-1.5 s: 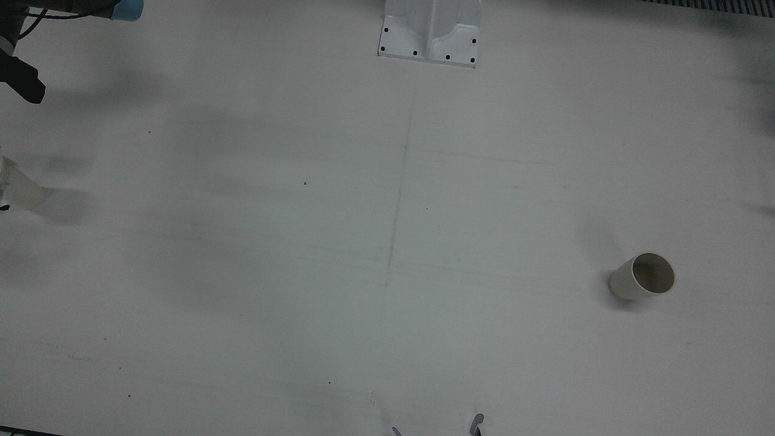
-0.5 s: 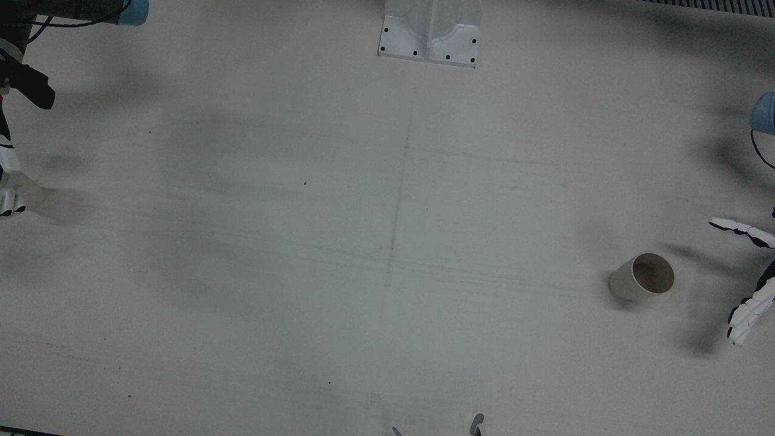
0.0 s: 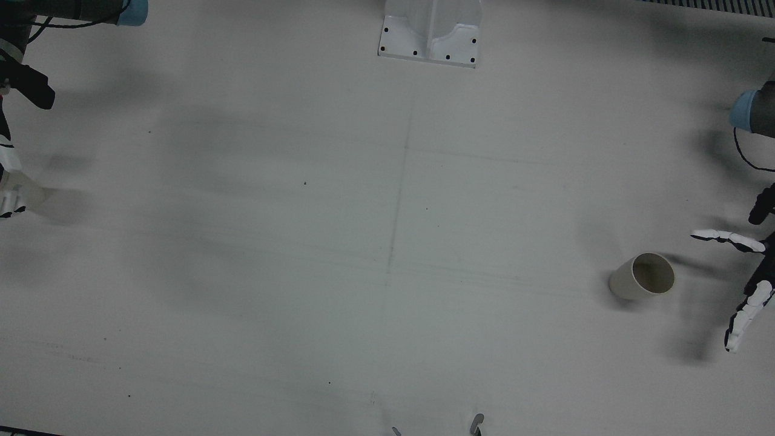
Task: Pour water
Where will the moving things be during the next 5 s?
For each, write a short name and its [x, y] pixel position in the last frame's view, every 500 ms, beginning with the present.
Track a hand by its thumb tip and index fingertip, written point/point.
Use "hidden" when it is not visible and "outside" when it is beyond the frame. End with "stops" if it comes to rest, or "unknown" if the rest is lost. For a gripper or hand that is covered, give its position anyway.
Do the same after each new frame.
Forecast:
left robot hand: [17, 173]/[22, 208] [16, 172]/[21, 206] [15, 171]/[19, 204] [15, 170]/[18, 201] [13, 167]/[17, 199] [11, 164]/[16, 197] [10, 162]/[15, 194] [8, 160]/[15, 191] [7, 159]/[13, 189] stops
right robot hand: [691, 235]/[729, 348] [687, 235]/[724, 347] [684, 234]/[719, 346] [680, 234]/[715, 345] [665, 237]/[698, 347] [650, 240]/[681, 350] [640, 241]/[669, 349] [631, 241]/[659, 348] [626, 241]/[644, 336] [621, 242]/[630, 323] [622, 249]/[633, 308]

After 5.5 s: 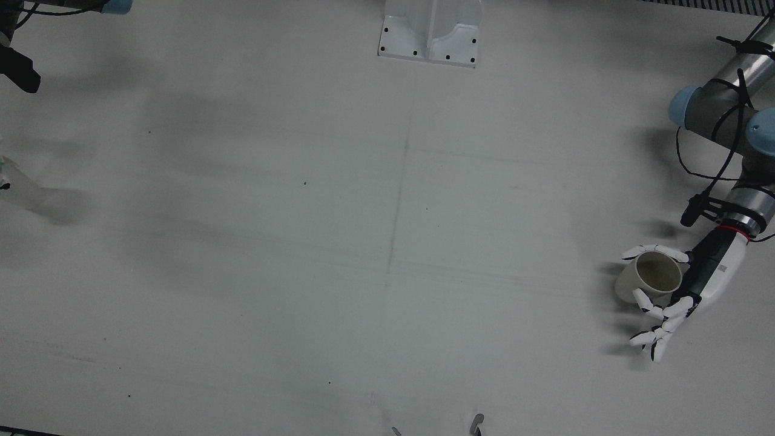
empty beige cup: [648, 277] [652, 277] [655, 276] [656, 275] [652, 272] [648, 270] [648, 269] [650, 270] [652, 270] [604, 251] [542, 228]
left robot hand: [2, 156]/[8, 185] outside outside outside outside outside outside outside [64, 185]/[38, 216] outside outside
right robot hand: [622, 257]/[636, 292] [628, 256]/[641, 293] [633, 256]/[647, 295] [634, 255]/[649, 294] [631, 252]/[645, 292] [627, 250]/[641, 289] [627, 250]/[641, 289] [629, 250]/[644, 289] [632, 251]/[646, 289] [583, 232]/[594, 270] [522, 208]/[527, 246]

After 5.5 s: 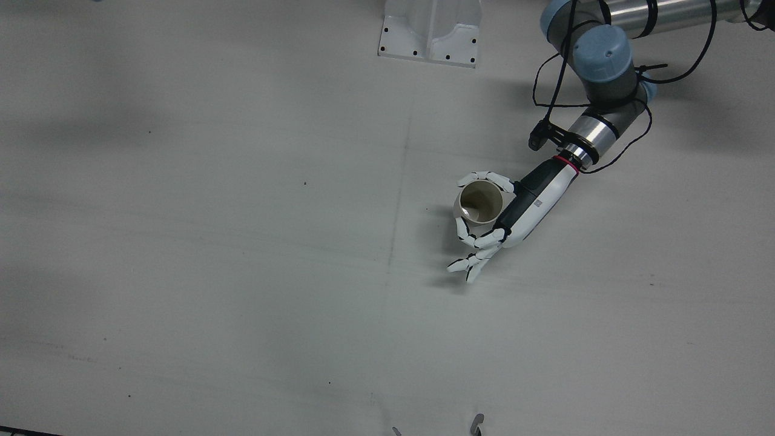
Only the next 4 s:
empty beige cup: [480, 203] [432, 195] [396, 190] [443, 209] [491, 227] [587, 253] [665, 273] [692, 282] [718, 290]
cream paper cup: hidden hidden [305, 124] [254, 114] [204, 105] hidden hidden hidden hidden
left robot hand: outside outside [323, 120]/[339, 162] [279, 127]/[275, 155] [235, 135]/[212, 149] outside outside outside outside
right robot hand: [459, 184]/[459, 220] [418, 170]/[409, 213] [387, 160]/[372, 208] [428, 182]/[423, 228] [469, 204]/[473, 248] [565, 232]/[576, 273] [643, 254]/[659, 294] [668, 264]/[687, 303] [692, 273]/[714, 312]

